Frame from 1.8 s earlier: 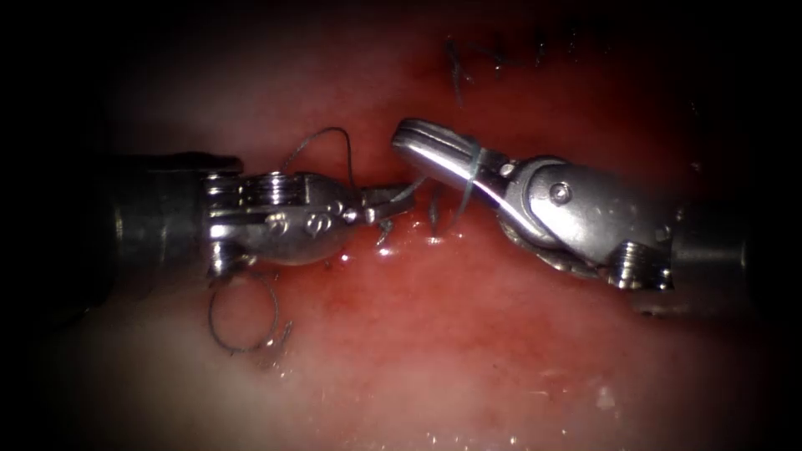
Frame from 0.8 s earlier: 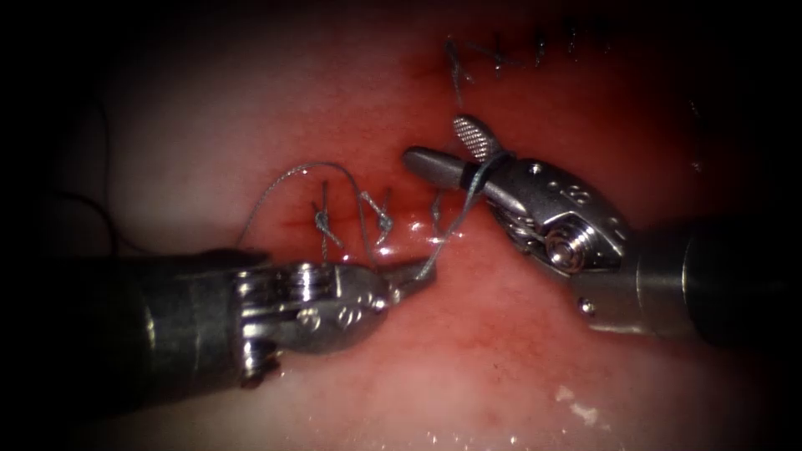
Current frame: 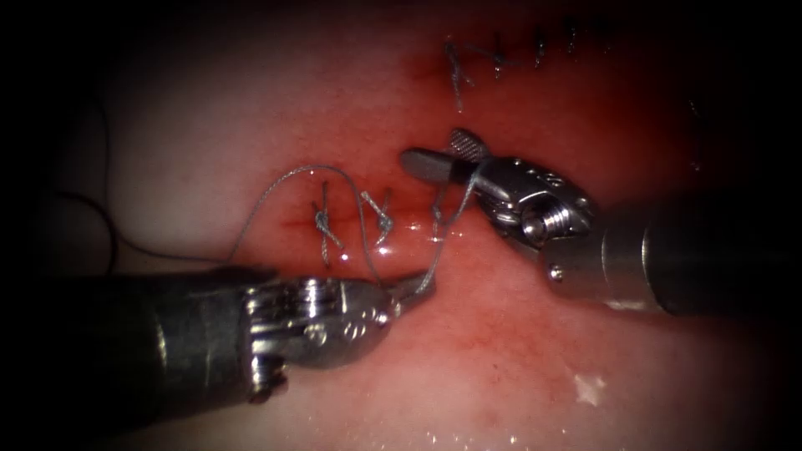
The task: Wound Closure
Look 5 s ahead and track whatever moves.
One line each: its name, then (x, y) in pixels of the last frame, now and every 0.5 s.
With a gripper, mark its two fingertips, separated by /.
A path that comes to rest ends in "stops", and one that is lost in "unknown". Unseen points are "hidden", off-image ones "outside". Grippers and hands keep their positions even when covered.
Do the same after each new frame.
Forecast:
dark suture thread: (261, 224) (262, 222) (261, 224) (250, 220) (246, 209) (244, 198) (243, 189) (242, 187) (240, 188) stops
short suture tail: (439, 193) (441, 193) (445, 190) (448, 193) hidden hidden (450, 244) (452, 250) (453, 258) (455, 266) (455, 268)
left gripper: (434, 273)/(435, 287) (418, 248)/(420, 262) (392, 196)/(394, 211) (373, 78)/(372, 90) outside outside outside outside outside outside outside
right gripper: (402, 157)/(455, 130) (417, 167)/(445, 151) (427, 164)/(437, 155) (439, 173)/(448, 163) (437, 200)/(445, 190) (434, 229)/(441, 218) (437, 246)/(444, 236) (438, 255)/(452, 236) (439, 270)/(469, 229) (440, 284)/(486, 222) (418, 260)/(470, 197)

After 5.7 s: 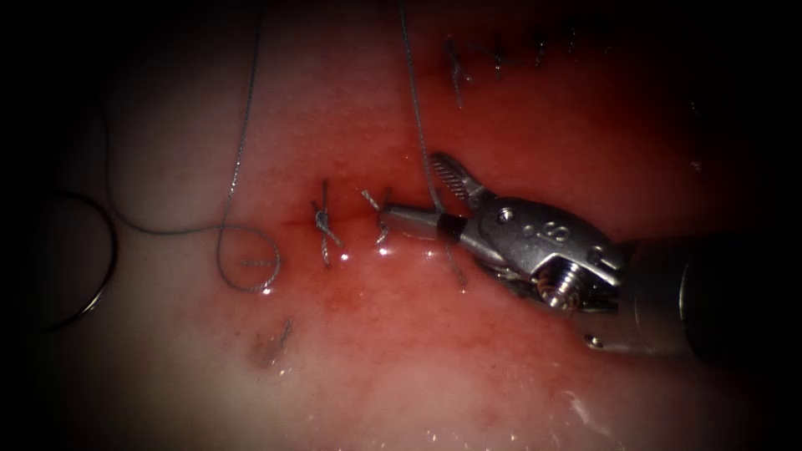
dark suture thread: (232, 189) (232, 189) (232, 189) (230, 191) (232, 184) (240, 217) (215, 241) (191, 233) (185, 225) (179, 219) (187, 223)
left gripper: outside outside outside outside outside (356, 186)/(360, 203) (288, 301)/(275, 406) outside outside outside (171, 143)/(274, 428)
right gripper: (381, 214)/(435, 155) (360, 195)/(409, 141) (350, 183)/(398, 129) (367, 170)/(416, 114) (461, 165)/(509, 108) (592, 171)/(630, 108) (598, 160)/(629, 89) (567, 161)/(595, 85) (546, 175)/(570, 97) (529, 189)/(549, 109) (532, 192)/(551, 112)

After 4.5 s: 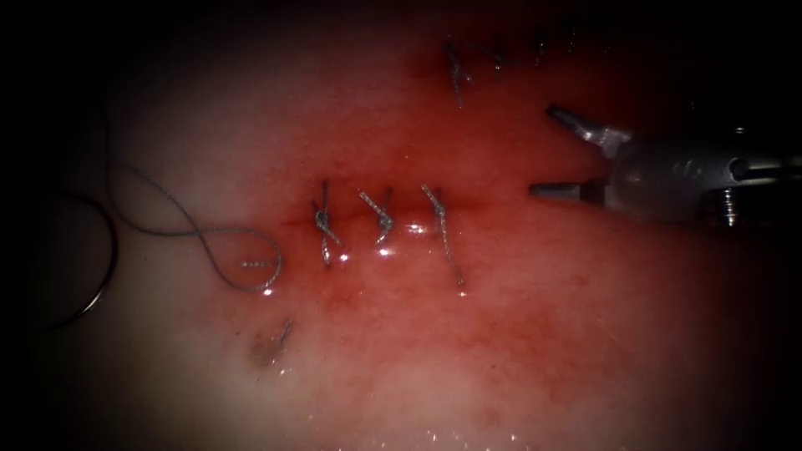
dark suture thread: (179, 219) (187, 223) (216, 241) (207, 249) (197, 258) (192, 267) stops
left gripper: outside (171, 143)/(274, 428) (483, 196)/(521, 370) (438, 246)/(457, 402) (393, 295)/(393, 435) (280, 367)/(258, 449) (420, 279)/(428, 442) (452, 203)/(477, 323) (461, 228)/(470, 309) (480, 256)/(481, 284) (466, 242)/(470, 292)
right gripper: (529, 189)/(549, 109) (532, 192)/(551, 112) (540, 195)/(557, 115) (541, 201)/(556, 120) (542, 207)/(555, 126) (539, 216)/(550, 134) (540, 219)/(551, 137) (543, 220)/(553, 140) (544, 224)/(551, 145) (541, 227)/(549, 148) (530, 230)/(538, 151)

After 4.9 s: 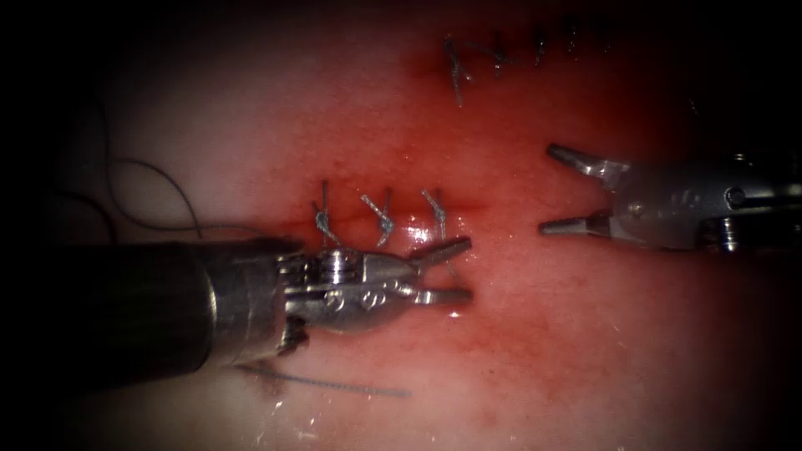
short suture tail: (450, 269) (440, 263) (431, 256) (428, 252) (433, 258) (438, 267) (417, 302) (390, 340) (385, 345) (388, 338) (388, 338)
left gripper: (469, 242)/(472, 296) (455, 241)/(458, 278) (441, 241)/(443, 260) (437, 238)/(438, 252) (444, 245)/(445, 261) (452, 258)/(454, 273) (435, 298)/(437, 313) (390, 302)/(398, 374) (341, 279)/(351, 389) (295, 232)/(302, 335) (267, 173)/(273, 268)
right gripper: (540, 228)/(548, 149) (491, 239)/(497, 160) (442, 250)/(447, 171) (394, 267)/(389, 193) (374, 279)/(358, 204) (364, 269)/(353, 223) (413, 252)/(412, 193) (501, 232)/(510, 150) (531, 227)/(543, 143) (538, 249)/(546, 163) (556, 276)/(558, 188)

